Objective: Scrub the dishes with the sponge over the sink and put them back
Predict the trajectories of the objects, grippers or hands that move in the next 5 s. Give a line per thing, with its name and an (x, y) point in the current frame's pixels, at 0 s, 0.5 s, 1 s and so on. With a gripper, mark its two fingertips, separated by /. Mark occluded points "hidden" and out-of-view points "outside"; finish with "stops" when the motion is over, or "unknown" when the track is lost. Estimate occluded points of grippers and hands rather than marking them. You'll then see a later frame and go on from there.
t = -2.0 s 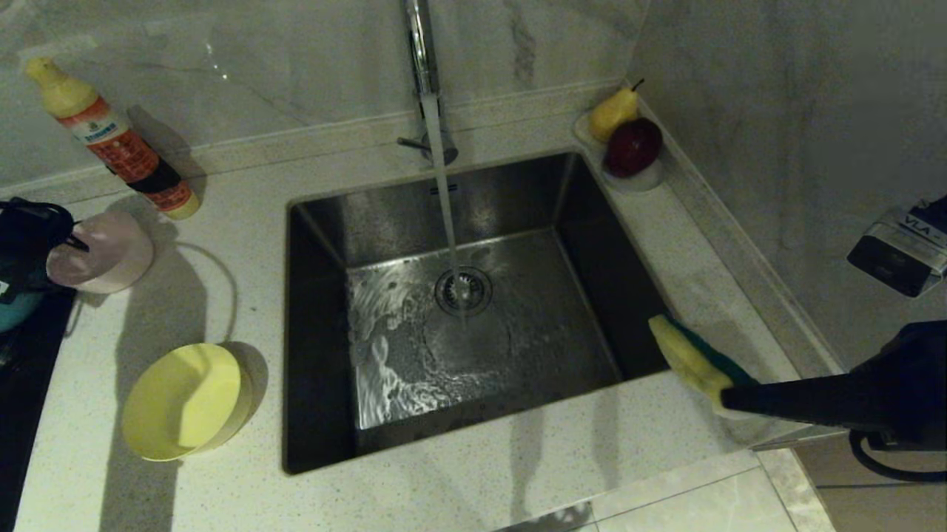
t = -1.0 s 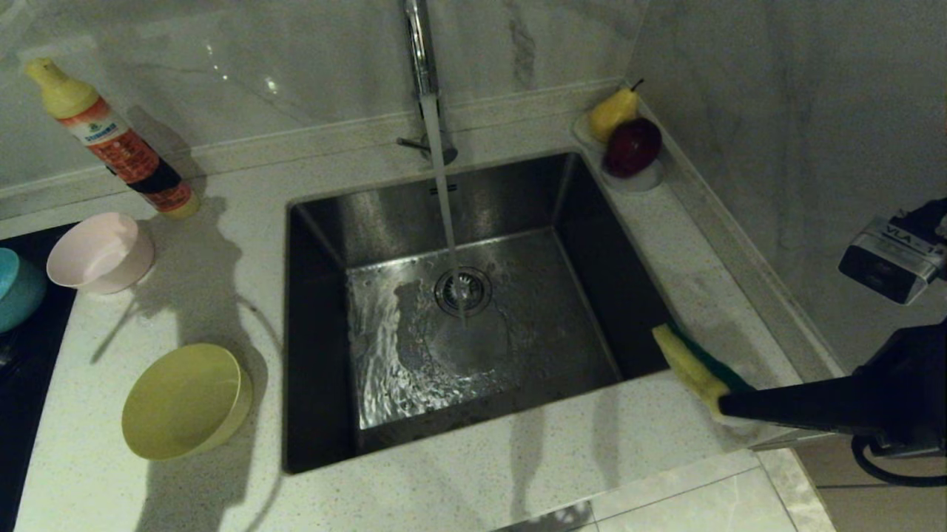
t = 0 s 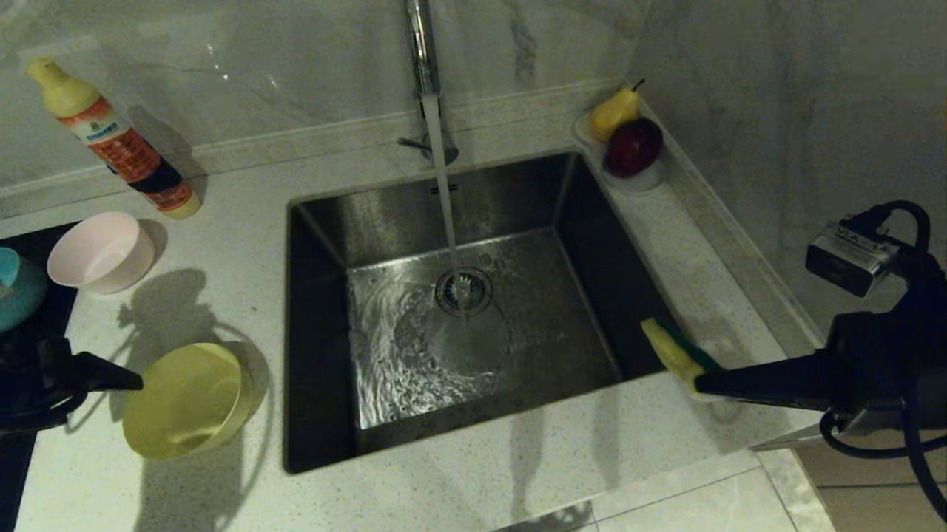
yellow bowl: (188, 402) (188, 402) (188, 402) (187, 402) (175, 396) (154, 353) (174, 294) (280, 243) (382, 239) (418, 254) (433, 262)
yellow and green sponge: (684, 358) (676, 352) (675, 353) (670, 358) (674, 364) (682, 376) (687, 384) (687, 387) (683, 388) stops
robot's left gripper: (59, 421)/(137, 381) (73, 435)/(161, 392) (85, 433)/(175, 391) (91, 440)/(182, 398) (111, 433)/(155, 413) (124, 418)/(125, 417) (123, 324)/(123, 323) (258, 262)/(258, 261) (353, 270)/(354, 270) (385, 281)/(386, 280) (401, 288)/(402, 287)
robot's right gripper: (700, 390)/(701, 390) (691, 383)/(692, 384) (690, 385)/(691, 386) (687, 388)/(688, 389) (690, 393)/(690, 394) (699, 404)/(700, 405) (705, 419)/(705, 419) (703, 422)/(703, 422) (697, 420)/(697, 420) stops

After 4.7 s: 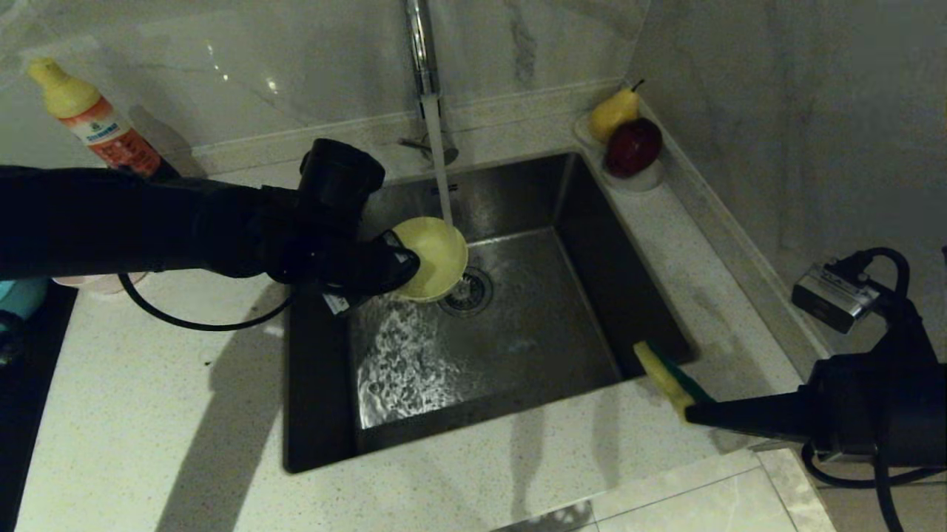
yellow bowl: (425, 259) (437, 264) (392, 225) (343, 183) (294, 140) (286, 138) (278, 136) (280, 167) (326, 311) (361, 349) (407, 361)
yellow and green sponge: (675, 381) (677, 385) (681, 383) (685, 380) (690, 377) (687, 384) (685, 391) (686, 399) (682, 420) (583, 469) (465, 476)
robot's left gripper: (392, 283)/(392, 282) (403, 287)/(404, 287) (392, 290)/(392, 290) (292, 228)/(293, 227) (252, 156)/(253, 156) (222, 95)/(223, 94) (194, 60)/(196, 60) (251, 183)/(252, 182) (292, 329)/(293, 329) (318, 368)/(319, 368) (367, 354)/(368, 354)
robot's right gripper: (690, 420)/(690, 420) (693, 421)/(693, 421) (698, 420)/(698, 420) (703, 426)/(703, 426) (705, 412)/(706, 412) (697, 409)/(698, 410) (693, 418)/(694, 419) (705, 435)/(705, 435) (727, 483)/(725, 482) outside outside

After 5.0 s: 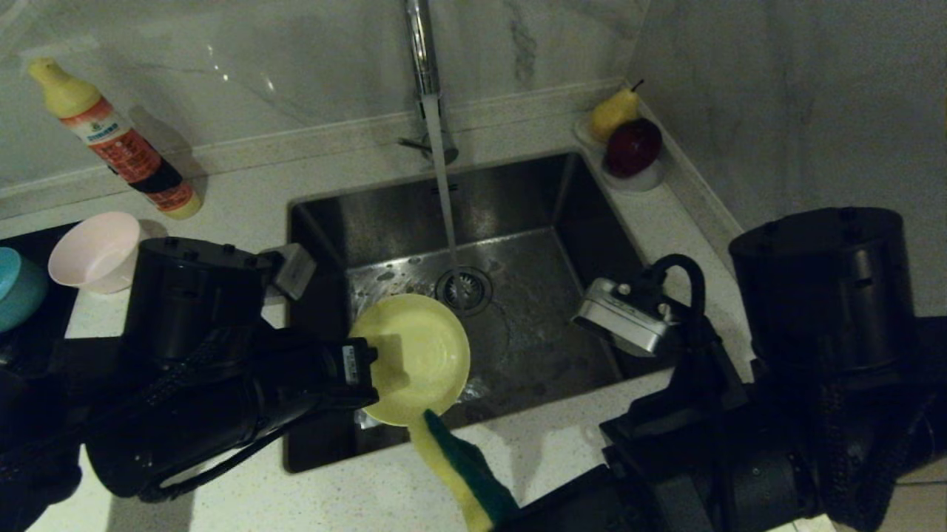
yellow bowl: (407, 361) (415, 334) (405, 338) (405, 341) (397, 344) (402, 348) (404, 350) (404, 350) (406, 338) stops
yellow and green sponge: (465, 476) (406, 475) (438, 411) (436, 386) (429, 345) (420, 329) (421, 324) (429, 334) (428, 358) (425, 337) (423, 324)
robot's left gripper: (367, 354)/(368, 354) (375, 332)/(376, 332) (365, 336)/(366, 336) (363, 332)/(364, 332) (352, 325)/(353, 325) (359, 328)/(360, 328) (359, 328)/(360, 328) (359, 329)/(360, 329) (361, 316)/(362, 316) stops
robot's right gripper: outside outside (443, 461)/(444, 460) (441, 428)/(442, 427) (428, 377)/(429, 377) (421, 358)/(423, 358) (417, 353)/(418, 353) (443, 366)/(444, 367) (422, 413)/(423, 413) (403, 390)/(404, 390) (437, 336)/(438, 336)

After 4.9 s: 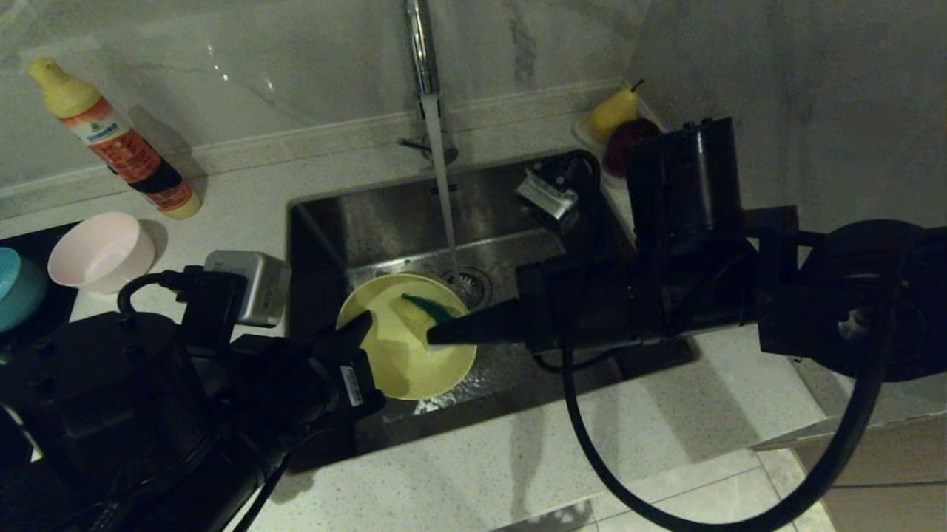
yellow bowl: (407, 337) (406, 332) (406, 326) (404, 327) (405, 336) (397, 297) (391, 293) (386, 293) (388, 291) (394, 289) (400, 287)
yellow and green sponge: (423, 322) (422, 328) (420, 334) (425, 329) (436, 305) (430, 338) (419, 345) (430, 310) (478, 273) (539, 241) (601, 208)
robot's left gripper: (362, 317)/(363, 318) (360, 307)/(361, 307) (359, 302)/(361, 302) (359, 311)/(361, 311) (360, 319)/(361, 319) (350, 282)/(351, 282) (347, 282)/(348, 282) (341, 282)/(342, 282) (344, 282)/(345, 282) (350, 287)/(351, 287) (360, 294)/(361, 294)
robot's right gripper: (429, 343)/(430, 343) (447, 381)/(448, 381) (416, 427)/(417, 426) (425, 363)/(426, 363) (442, 320)/(443, 321) (445, 383)/(446, 383) (420, 406)/(422, 405) (460, 333)/(461, 334) (475, 290)/(476, 290) (505, 250)/(506, 251) (613, 242)/(613, 243)

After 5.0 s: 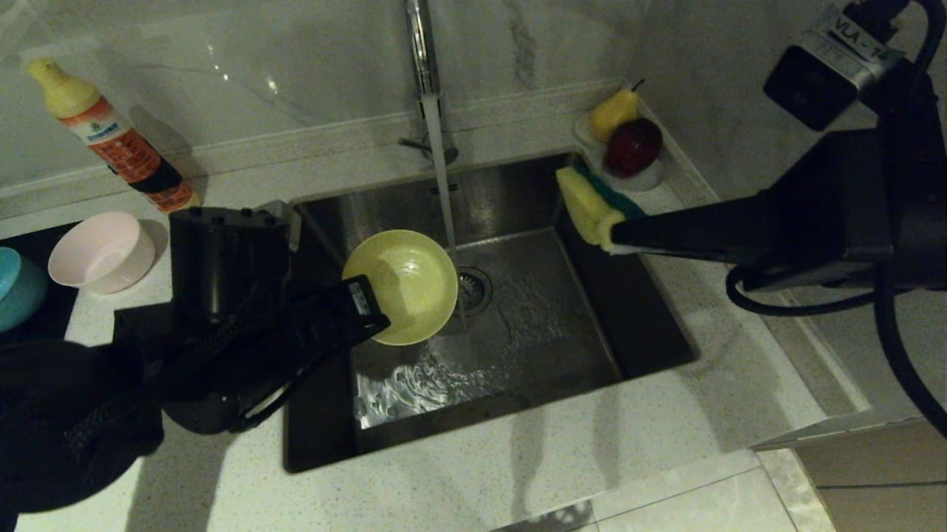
yellow bowl: (400, 287) (422, 278) (434, 273) (441, 269) (441, 269) (420, 258) (353, 223) (297, 151) (266, 93) (264, 89) (291, 171)
yellow and green sponge: (601, 208) (654, 258) (685, 274) (705, 274) (721, 274) (732, 274) (737, 293) (740, 306) (738, 316) (734, 328) (735, 347)
robot's left gripper: (360, 294)/(361, 294) (384, 298)/(385, 297) (404, 291)/(404, 291) (411, 284)/(412, 284) (405, 293)/(405, 293) (389, 285)/(390, 284) (304, 237)/(305, 236) (243, 159)/(244, 159) (221, 90)/(222, 90) (214, 77)/(215, 77) (256, 177)/(257, 177)
robot's right gripper: (613, 242)/(613, 243) (678, 304)/(678, 305) (719, 315)/(718, 315) (736, 314)/(735, 314) (748, 317)/(746, 318) (759, 311)/(758, 312) (770, 330)/(769, 331) (770, 348)/(769, 349) (768, 356)/(767, 357) (763, 369)/(762, 369) (761, 400)/(760, 401)

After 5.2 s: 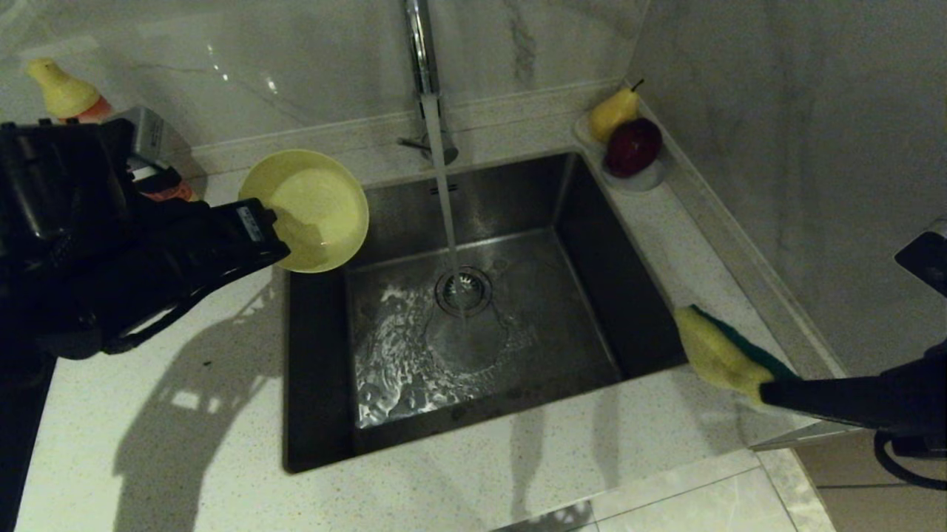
yellow bowl: (303, 211) (190, 246) (97, 310) (72, 374) (76, 381) (84, 379) stops
yellow and green sponge: (735, 355) (738, 328) (725, 322) (713, 325) (709, 323) (709, 320) (711, 320) (716, 321) stops
robot's left gripper: (265, 215)/(266, 215) (151, 280)/(152, 280) (27, 346)/(28, 345) (16, 431)/(17, 430) (33, 430)/(34, 429) (34, 428)/(45, 417) outside/(35, 352) outside (112, 142)/(113, 141) (38, 153)/(40, 153) outside
robot's right gripper: (762, 397)/(762, 397) (764, 366)/(763, 367) (741, 351)/(741, 352) (729, 355)/(729, 355) (726, 355)/(726, 356) (725, 346)/(725, 346) (725, 350)/(725, 351) (734, 347)/(734, 348) (733, 350)/(733, 351) (736, 348)/(736, 349) (736, 359)/(736, 359)

